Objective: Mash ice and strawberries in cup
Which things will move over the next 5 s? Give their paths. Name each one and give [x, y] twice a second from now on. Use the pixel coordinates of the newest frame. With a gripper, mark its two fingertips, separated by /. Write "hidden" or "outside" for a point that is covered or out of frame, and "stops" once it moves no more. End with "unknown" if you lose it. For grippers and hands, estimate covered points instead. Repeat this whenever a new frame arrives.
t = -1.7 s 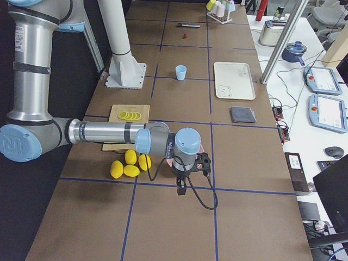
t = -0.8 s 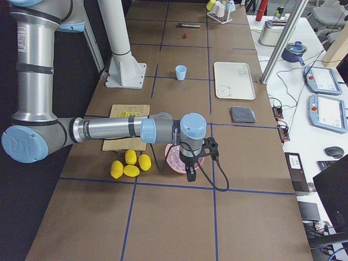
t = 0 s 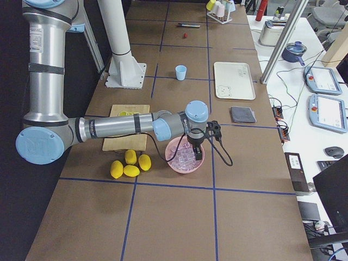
clear ice cube: [194, 161] [194, 161] [194, 161] [194, 161] [194, 160] [195, 141] [196, 116] [197, 91] [187, 73] hidden hidden
robot's right gripper: [193, 141]/[197, 157] [192, 148]/[196, 163] [191, 150]/[194, 163] [190, 151]/[193, 162] [191, 154]/[192, 159] [195, 145]/[196, 149] [201, 115]/[202, 118] [197, 88]/[198, 91] [187, 70]/[187, 72] [182, 65]/[182, 67] [181, 66]/[180, 68]

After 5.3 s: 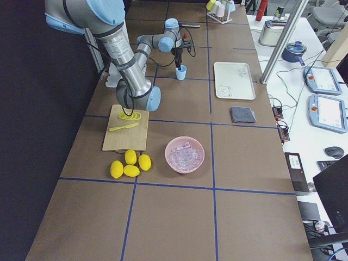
robot's right gripper: [181, 64]/[180, 70] [182, 66]/[182, 75] [187, 80]/[190, 90] [188, 100]/[193, 111] [184, 118]/[191, 131] [183, 128]/[190, 140] [183, 137]/[188, 149] [182, 144]/[187, 155] [182, 146]/[187, 156] stops

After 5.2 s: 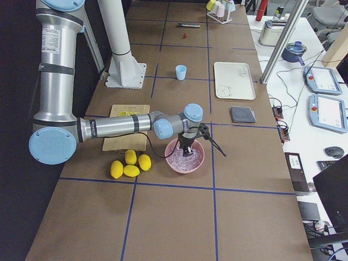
clear ice cube: [188, 154] [189, 152] [192, 136] [189, 112] [183, 88] [178, 68] [179, 66] hidden hidden hidden hidden
robot's right gripper: [181, 148]/[185, 156] [183, 149]/[185, 153] [187, 134]/[189, 138] [193, 100]/[193, 104] [184, 77]/[184, 80] [179, 66]/[179, 69] [180, 64]/[179, 67] [180, 66]/[179, 69] [181, 62]/[179, 71] [185, 68]/[185, 78] [188, 89]/[191, 100]

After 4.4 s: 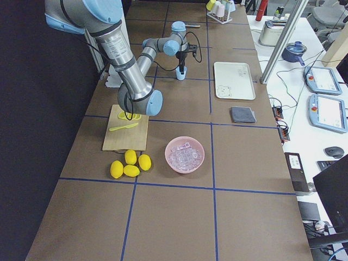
clear ice cube: [186, 164] [186, 164] [186, 164] [186, 164] [186, 164] [186, 164] [186, 164] [186, 162] [186, 153] [186, 143] [185, 123]
robot's right gripper: [183, 65]/[183, 74] [187, 81]/[189, 92] [189, 105]/[194, 117] [185, 122]/[192, 135] [184, 138]/[191, 151] [183, 150]/[190, 162] [182, 154]/[188, 165] [178, 156]/[184, 166] [180, 158]/[182, 162] [181, 146]/[183, 150] [188, 112]/[189, 115]

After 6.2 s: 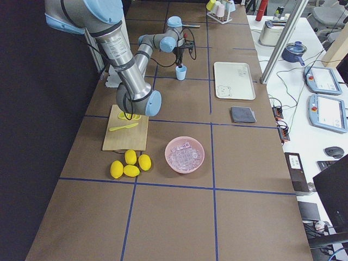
robot's left gripper: outside/[185, 0] outside/[185, 1] outside/[185, 1] outside/[185, 1] outside/[185, 1] outside/[185, 1] outside/[185, 1] outside/[186, 0] outside outside [197, 6]/[195, 10]
robot's right gripper: [181, 65]/[180, 68] [180, 63]/[180, 66] [181, 59]/[179, 68] [184, 65]/[182, 74] [198, 85]/[199, 94] [202, 112]/[207, 124] [189, 142]/[196, 158] [175, 160]/[178, 179] [172, 163]/[174, 182] stops

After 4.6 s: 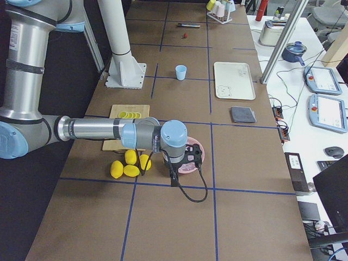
red strawberry: [185, 36] [185, 36] [185, 36] [185, 36] [186, 36] [186, 35] [186, 35] [186, 38] [185, 43] [182, 51] [180, 58]
robot's left gripper: outside/[196, 1] [195, 10]/[194, 14] [191, 24]/[190, 29] [188, 31]/[187, 36] [187, 32]/[186, 37] [187, 35]/[187, 36] [188, 34]/[188, 36] [190, 33]/[190, 35] [184, 43]/[184, 45] [180, 53]/[180, 55] [180, 58]/[181, 60]

